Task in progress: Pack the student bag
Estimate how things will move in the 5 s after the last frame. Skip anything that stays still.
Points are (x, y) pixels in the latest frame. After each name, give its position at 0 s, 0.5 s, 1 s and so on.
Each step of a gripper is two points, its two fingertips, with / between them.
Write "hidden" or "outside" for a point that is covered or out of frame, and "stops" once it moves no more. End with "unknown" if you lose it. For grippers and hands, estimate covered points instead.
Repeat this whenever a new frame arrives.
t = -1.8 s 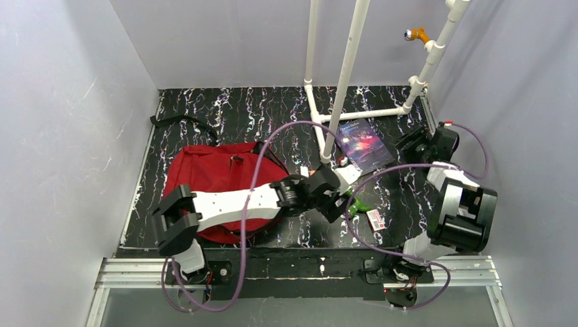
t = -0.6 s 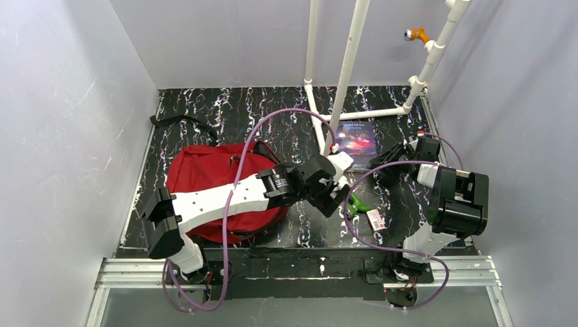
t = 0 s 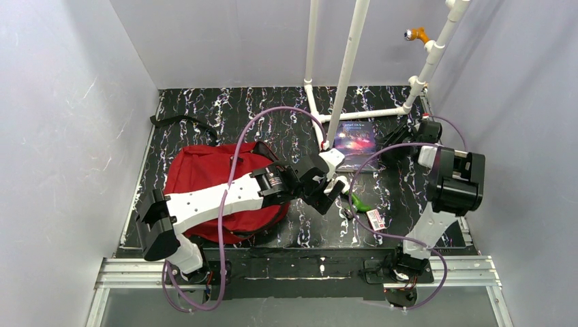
left gripper: (336, 199)/(344, 183) (331, 196)/(339, 181) (328, 194)/(336, 179) (337, 193)/(341, 169) (343, 192)/(347, 167) (347, 188)/(350, 162) (347, 182)/(346, 156) stops
right gripper: (378, 145)/(382, 158) (375, 144)/(379, 157) (373, 146)/(378, 159) (372, 151)/(379, 162) (373, 154)/(380, 164) (373, 154)/(380, 164) (373, 155)/(380, 165) (374, 155)/(382, 165) (377, 157)/(385, 167) (377, 156)/(386, 167) (375, 152)/(384, 165)

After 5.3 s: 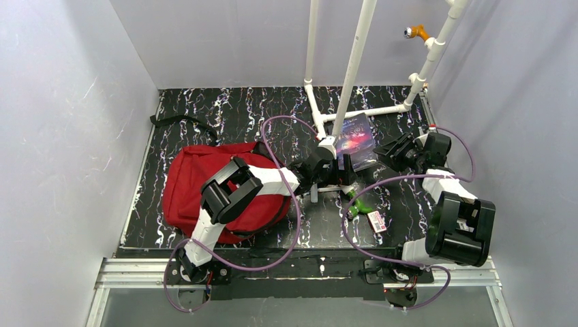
left gripper: (350, 181)/(348, 156) (352, 181)/(347, 157) (354, 182)/(347, 158) (351, 187)/(348, 163) (364, 177)/(368, 157) (369, 181)/(379, 164) (379, 184)/(389, 169) (391, 182)/(398, 169) stops
right gripper: (374, 150)/(383, 163) (374, 146)/(385, 159) (377, 145)/(388, 157) (384, 151)/(395, 164) (388, 148)/(395, 161) (384, 153)/(391, 166) stops

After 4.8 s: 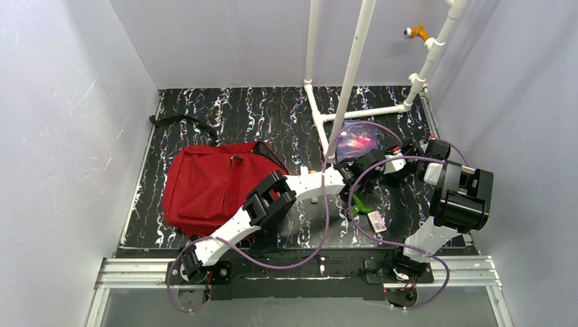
purple cover book: (357, 145) (356, 144) (354, 142) (356, 141) (371, 146) (368, 149) (371, 155) (369, 159) (369, 160) (371, 159) (365, 166)
left gripper: (392, 183)/(400, 172) (391, 182)/(400, 170) (383, 180)/(392, 168) (364, 188)/(375, 173) (334, 206)/(345, 190) (298, 195)/(310, 171) (288, 193)/(296, 165) (285, 196)/(292, 167) (283, 197)/(290, 168) (289, 200)/(299, 175) (293, 201)/(304, 180)
right gripper: (381, 154)/(387, 166) (380, 153)/(386, 165) (377, 151)/(382, 162) (378, 146)/(383, 157) (386, 147)/(390, 153) (383, 144)/(387, 149) (374, 155)/(379, 157) (364, 164)/(370, 164) (365, 166)/(371, 166) (370, 166)/(375, 166) (369, 169)/(374, 168)

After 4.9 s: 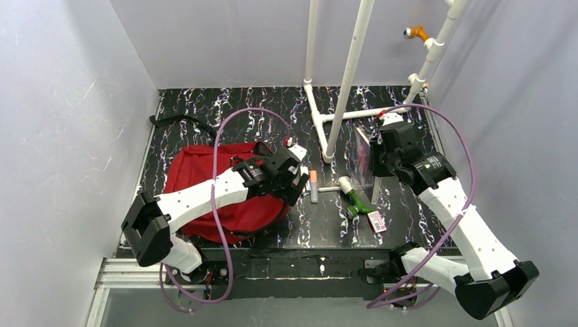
purple cover book: (367, 165) (361, 168) (331, 183) (297, 178) (283, 194) (268, 188) hidden hidden (238, 180) hidden hidden
left gripper: (294, 203)/(305, 180) (292, 189)/(297, 183) (262, 187)/(266, 182) (252, 187)/(256, 182) (245, 187)/(250, 182) (243, 188)/(247, 182) (242, 189)/(247, 183) (242, 190)/(246, 185) (241, 193)/(245, 187) (242, 193)/(247, 188) (256, 193)/(261, 188)
right gripper: (369, 169)/(375, 168) (367, 169)/(372, 166) (345, 174)/(347, 179) (317, 172)/(319, 176) (298, 186)/(300, 190) (278, 178)/(282, 182) (259, 171)/(262, 177) (251, 167)/(254, 177) (259, 169)/(262, 184) (244, 168)/(249, 182) (267, 175)/(271, 193)

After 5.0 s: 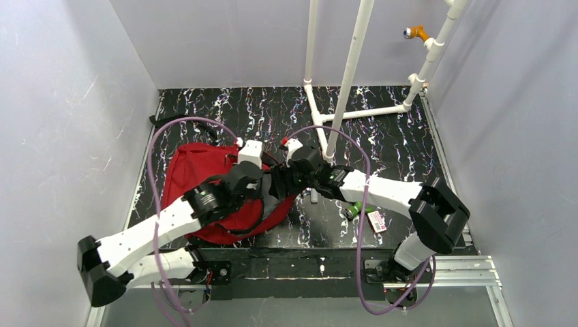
red backpack: (228, 192) (231, 191) (229, 187) (231, 185) (231, 185) (231, 185) (231, 185) (230, 184) (229, 182) stops
left gripper: (257, 193)/(262, 188) (255, 169)/(259, 165) (259, 152)/(265, 148) (225, 176)/(216, 146) (207, 184)/(192, 153) (210, 184)/(194, 152) (214, 196)/(206, 171) (219, 217)/(225, 203) (220, 219)/(226, 212) (216, 215)/(221, 210) (229, 209)/(216, 183)
right gripper: (269, 175)/(273, 194) (293, 161)/(298, 178) (277, 191)/(286, 214) (241, 213)/(246, 227) (231, 211)/(235, 220) (230, 212)/(233, 219) (234, 211)/(236, 217) (241, 210)/(242, 214) (249, 209)/(251, 213) (274, 199)/(276, 203) (283, 195)/(285, 199)

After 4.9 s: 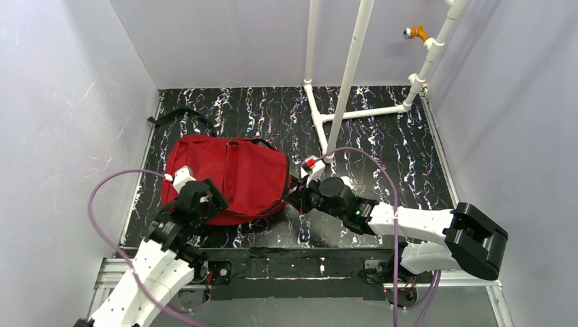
red backpack: (225, 180) (225, 180) (225, 181) (224, 184) (225, 187) (224, 190) (222, 196) (225, 195) stops
left gripper: (224, 208)/(209, 182) (252, 215)/(248, 189) (266, 220)/(269, 198) (250, 221)/(254, 211) (268, 208)/(270, 189) (273, 204)/(278, 189) (250, 218)/(256, 210) (258, 224)/(262, 213) (273, 192)/(270, 164) (282, 186)/(282, 164) (276, 192)/(282, 185)
right gripper: (284, 195)/(285, 199) (281, 194)/(283, 198) (282, 188)/(284, 191) (289, 171)/(291, 174) (287, 169)/(289, 172) (284, 167)/(286, 171) (278, 161)/(280, 165) (267, 157)/(270, 160) (273, 152)/(276, 155) (271, 145)/(274, 149) (256, 131)/(259, 136)

